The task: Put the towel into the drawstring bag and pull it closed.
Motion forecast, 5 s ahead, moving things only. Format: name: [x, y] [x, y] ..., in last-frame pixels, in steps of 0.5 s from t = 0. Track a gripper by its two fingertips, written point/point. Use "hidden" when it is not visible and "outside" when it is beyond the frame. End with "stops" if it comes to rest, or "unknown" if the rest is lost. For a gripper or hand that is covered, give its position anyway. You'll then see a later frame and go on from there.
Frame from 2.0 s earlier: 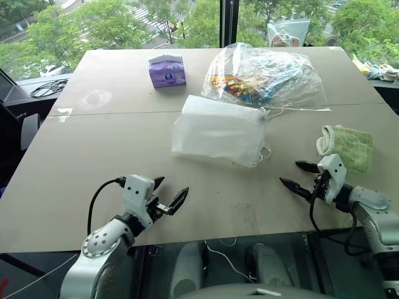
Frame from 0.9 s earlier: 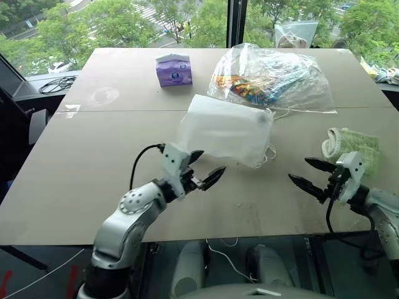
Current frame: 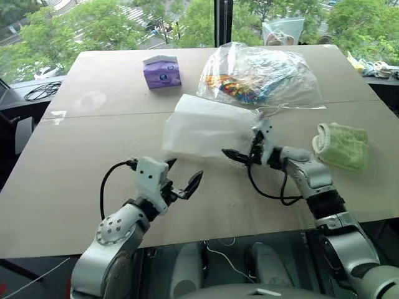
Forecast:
white drawstring bag: [213, 128] [180, 121] [183, 123] [186, 123] [186, 123] [186, 122] [186, 117] [180, 109] [176, 109] [168, 112] [169, 112]
green towel: [342, 146] [344, 147] [346, 148] [348, 149] [348, 149] [348, 149] [348, 149] [348, 149] [350, 143] [355, 140] [348, 131]
left gripper: [177, 158]/[203, 171] [177, 158]/[203, 171] [193, 153]/[216, 169] [205, 138]/[229, 146] [211, 129]/[232, 140] [214, 131]/[222, 136] [212, 131]/[216, 133] [203, 114]/[206, 115] [198, 111]/[201, 112] [190, 112]/[193, 113] [192, 113]/[195, 114]
right gripper: [235, 137]/[221, 150] [188, 133]/[176, 147] [257, 143]/[245, 163] [304, 150]/[288, 170] [305, 141]/[287, 160] [306, 139]/[289, 157] [305, 138]/[289, 159] [352, 137]/[324, 154] [355, 137]/[334, 151] [350, 135]/[342, 141] [342, 130]/[336, 134]

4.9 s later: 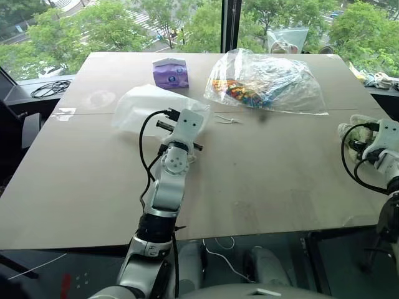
white drawstring bag: [162, 113] [196, 110] [196, 108] [196, 106] [186, 98] [201, 63] [205, 57] [203, 61] [208, 68] [210, 83] [212, 99]
green towel: [362, 137] [293, 105] [269, 118] [246, 131] [238, 148] [250, 133] [254, 122] [255, 109] [256, 102] [251, 113] [246, 125]
left gripper: [188, 113]/[191, 114] [210, 111]/[213, 113] [212, 107]/[214, 108] [213, 102]/[216, 103] [233, 104]/[235, 106] [241, 119]/[243, 122] [246, 121]/[247, 123] [254, 120]/[256, 122] [265, 120]/[266, 122] [249, 122]/[251, 124] [234, 124]/[236, 126]
right gripper: [358, 136]/[352, 140] [276, 108]/[273, 111] [254, 121]/[251, 123] [233, 133]/[229, 136] [225, 150]/[222, 152] [243, 128]/[240, 131] [250, 115]/[247, 118] [256, 106]/[253, 108] [264, 100]/[261, 102] [254, 110]/[250, 113] [243, 120]/[240, 123]

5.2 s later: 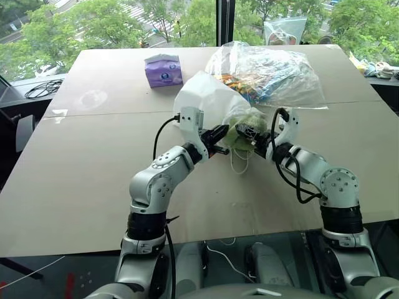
white drawstring bag: [213, 105] [214, 108] [215, 113] [215, 114] [212, 114] [209, 114] [204, 115] [202, 116] [202, 117] [207, 109] [216, 84]
green towel: [244, 130] [239, 130] [233, 129] [229, 128] [227, 127] [225, 127] [220, 131] [216, 134] [214, 135] [214, 122] [218, 88]
left gripper: [228, 125]/[229, 126] [227, 120]/[229, 122] [226, 114]/[228, 116] [225, 109]/[226, 111] [224, 110]/[226, 111] [221, 108]/[227, 109] [214, 120]/[227, 130] [210, 141]/[228, 153] [210, 155]/[225, 162] [188, 134]/[191, 136] [116, 65]/[119, 66]
right gripper: [239, 124]/[236, 128] [238, 125]/[235, 128] [233, 123]/[230, 126] [245, 133]/[236, 138] [260, 137]/[245, 146] [264, 132]/[256, 137] [268, 130]/[265, 131] [268, 128]/[265, 130] [270, 124]/[267, 126] [297, 101]/[294, 102] [335, 65]/[331, 67]

